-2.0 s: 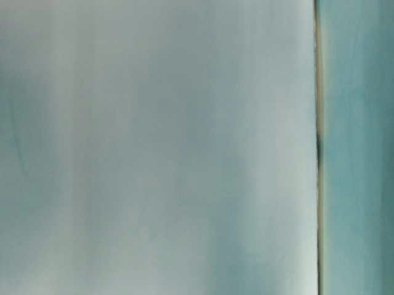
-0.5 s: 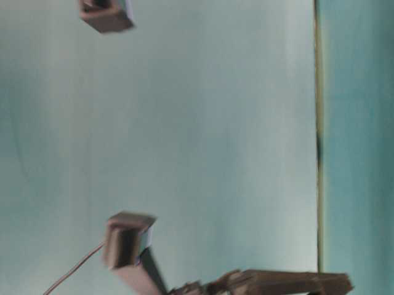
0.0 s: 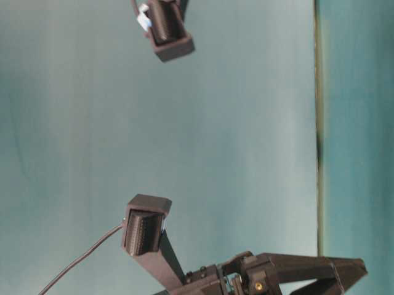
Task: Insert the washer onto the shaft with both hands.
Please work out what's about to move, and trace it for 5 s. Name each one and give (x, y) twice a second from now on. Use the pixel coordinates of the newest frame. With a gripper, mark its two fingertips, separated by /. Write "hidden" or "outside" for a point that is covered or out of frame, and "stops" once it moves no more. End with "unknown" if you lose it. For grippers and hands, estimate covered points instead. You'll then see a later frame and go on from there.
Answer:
left gripper: (367, 270)/(363, 264) (388, 279)/(357, 258) (393, 274)/(381, 252) (393, 267)/(390, 245) outside outside outside outside outside outside outside

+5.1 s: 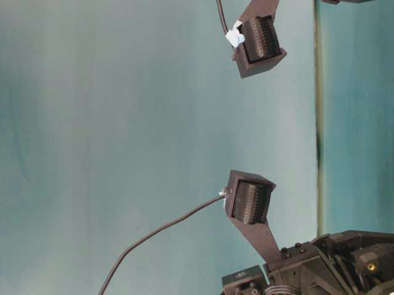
metal washer: hidden hidden hidden hidden hidden (382, 210) (358, 195) (327, 176) (330, 154) (343, 133) (354, 117)
threaded steel shaft: hidden hidden hidden hidden hidden hidden hidden (393, 68) (392, 70) (392, 78) (393, 78)
left gripper: outside outside outside outside (393, 246)/(393, 241) (393, 223)/(388, 216) (369, 201)/(364, 195) (338, 180)/(333, 176) (339, 156)/(335, 156) (351, 136)/(348, 136) (362, 120)/(359, 120)
right gripper: outside outside outside outside outside outside outside (393, 37)/(393, 37) (393, 45)/(393, 45) stops

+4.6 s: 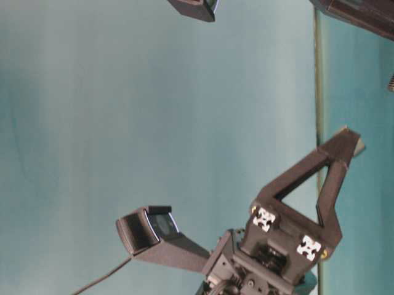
metal washer: (346, 128) (357, 114) (367, 101) (377, 100) (382, 92) (387, 84) hidden hidden hidden hidden (388, 86)
threaded steel shaft: (393, 80) (392, 78) (392, 76) (390, 75) (390, 74) (390, 73) hidden hidden (383, 74) hidden (390, 82)
left gripper: (354, 132)/(351, 132) (365, 116)/(361, 116) (374, 103)/(370, 103) (378, 101)/(375, 101) (384, 93)/(380, 93) (388, 85)/(385, 85) (391, 75)/(388, 76) (393, 65)/(391, 67) (393, 59)/(393, 62) (393, 58)/(389, 65) (374, 85)/(368, 84)
right gripper: (393, 44)/(393, 43) (393, 48)/(393, 47) (393, 53)/(393, 52) (393, 56)/(393, 55) (393, 57)/(393, 56) (393, 59)/(393, 57) (393, 59)/(393, 58) (393, 60)/(393, 59) (393, 61)/(393, 60) (393, 62)/(393, 61) (393, 64)/(392, 63)

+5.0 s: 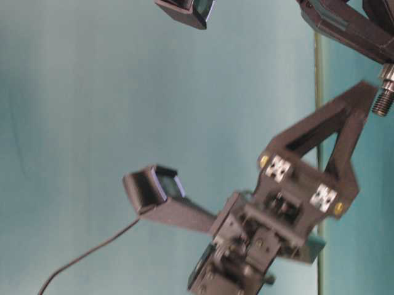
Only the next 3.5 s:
left gripper: (373, 87)/(367, 85) (370, 142)/(365, 141) (362, 193)/(344, 195) (361, 198)/(343, 200) stops

